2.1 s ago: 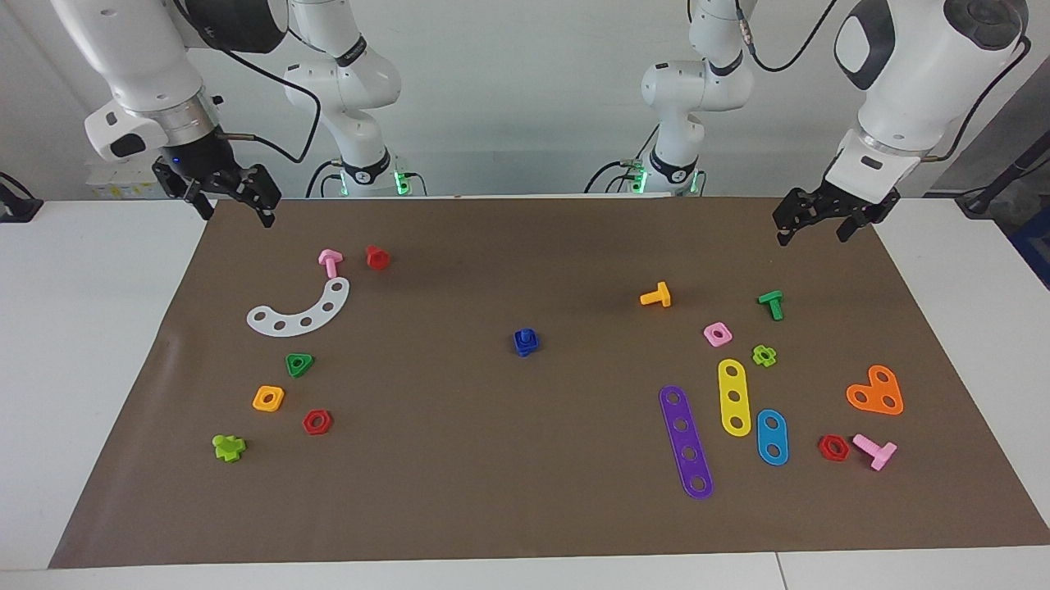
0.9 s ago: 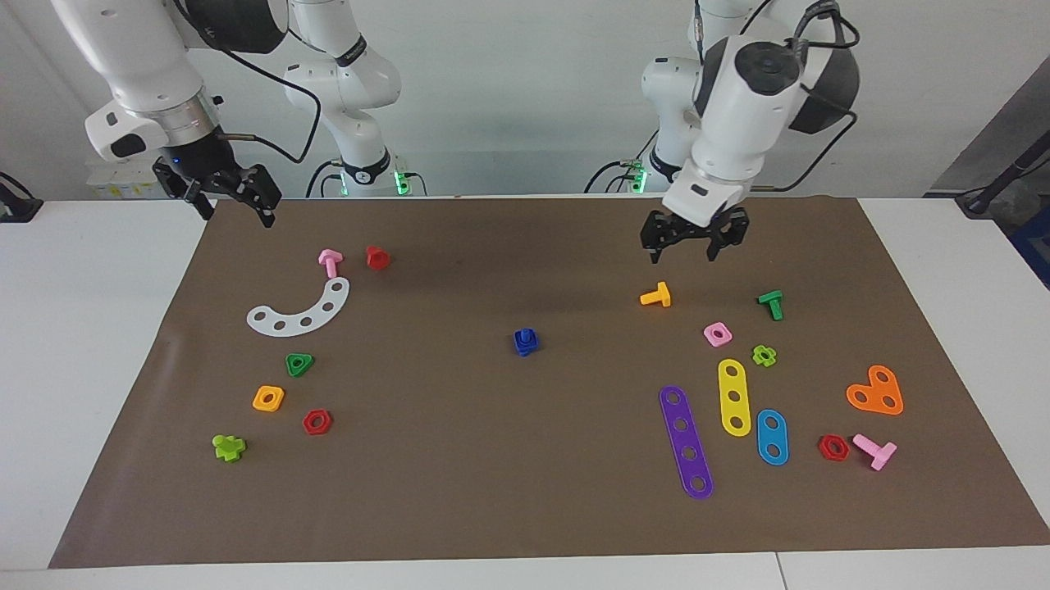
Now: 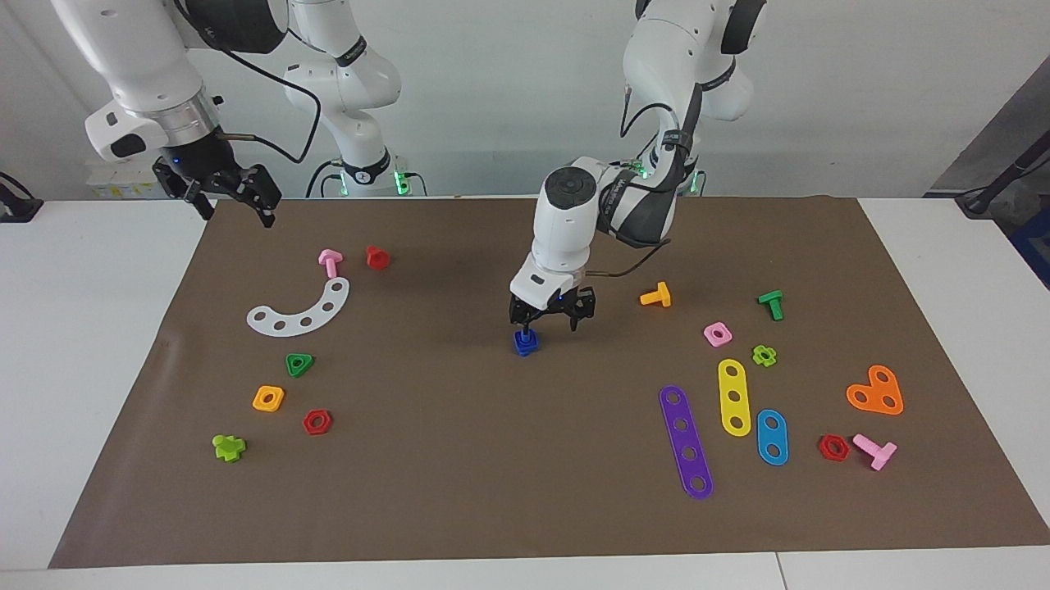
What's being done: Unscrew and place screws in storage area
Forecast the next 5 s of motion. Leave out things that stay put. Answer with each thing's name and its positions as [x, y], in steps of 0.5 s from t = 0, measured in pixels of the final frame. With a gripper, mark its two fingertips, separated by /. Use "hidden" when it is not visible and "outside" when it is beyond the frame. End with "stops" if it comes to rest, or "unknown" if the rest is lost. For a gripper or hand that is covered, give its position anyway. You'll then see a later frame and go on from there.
blue square nut: [525, 341] [525, 341] [525, 341] [525, 341] [525, 340] [527, 339] [529, 338] [530, 338] [530, 335] [532, 330] [553, 333]
robot's left gripper: [526, 332]/[570, 328] [512, 340]/[554, 336] [506, 343]/[547, 340] [506, 344]/[545, 343] [511, 345]/[543, 343] [513, 345]/[542, 343] [515, 344]/[542, 342] [517, 344]/[539, 343] [518, 342]/[540, 341] [518, 335]/[540, 333] [540, 339]/[563, 336]

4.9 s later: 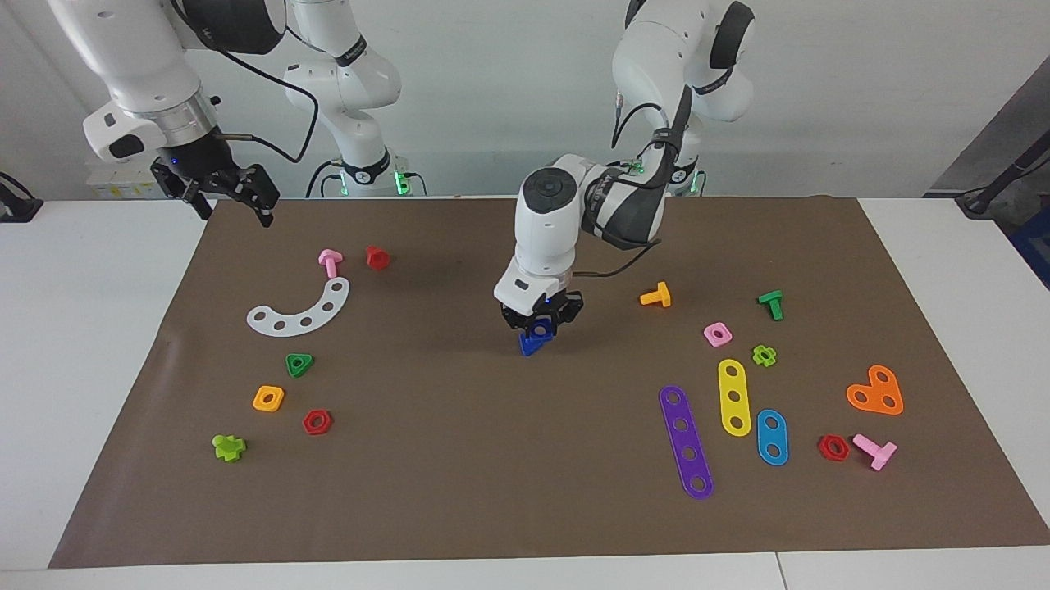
blue square nut: [540, 328] [620, 355] [662, 351] stops
blue triangular-head screw: [530, 343] [530, 343] [530, 343] [530, 343] [530, 343] [530, 343] [530, 343] [526, 343] [452, 343] [369, 358] [339, 363]
robot's left gripper: [530, 336]/[554, 333] [607, 357]/[631, 356] [657, 348]/[680, 351] [658, 346]/[698, 352] [760, 320]/[811, 319] [803, 273]/[857, 270] [801, 225]/[855, 220] [804, 235]/[859, 230] [800, 236]/[855, 232] [791, 237]/[845, 233] [804, 233]/[860, 229]
robot's right gripper: [209, 215]/[266, 222] [241, 224]/[300, 228] [392, 274]/[446, 277] [487, 321]/[535, 325] [508, 338]/[543, 341] [514, 339]/[543, 341] [519, 341]/[537, 342] [523, 342]/[532, 343] [454, 339]/[464, 340] [352, 356]/[362, 357] [328, 360]/[338, 360]

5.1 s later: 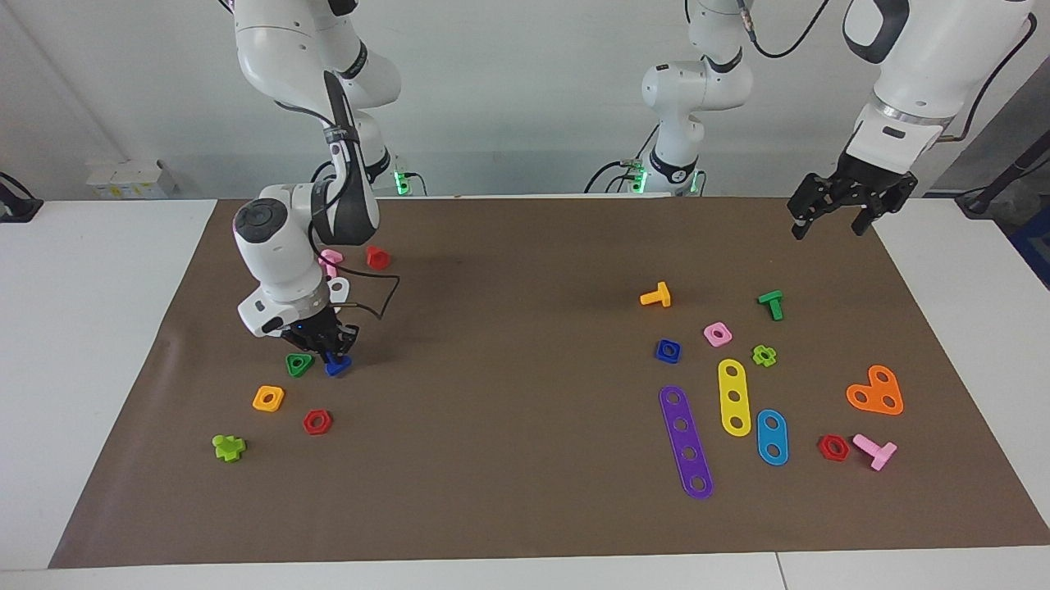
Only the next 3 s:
robot's right gripper: [329, 360]/[338, 360] [322, 360]/[349, 361] [270, 322]/[322, 328] [225, 220]/[282, 226] [215, 209]/[273, 215] stops

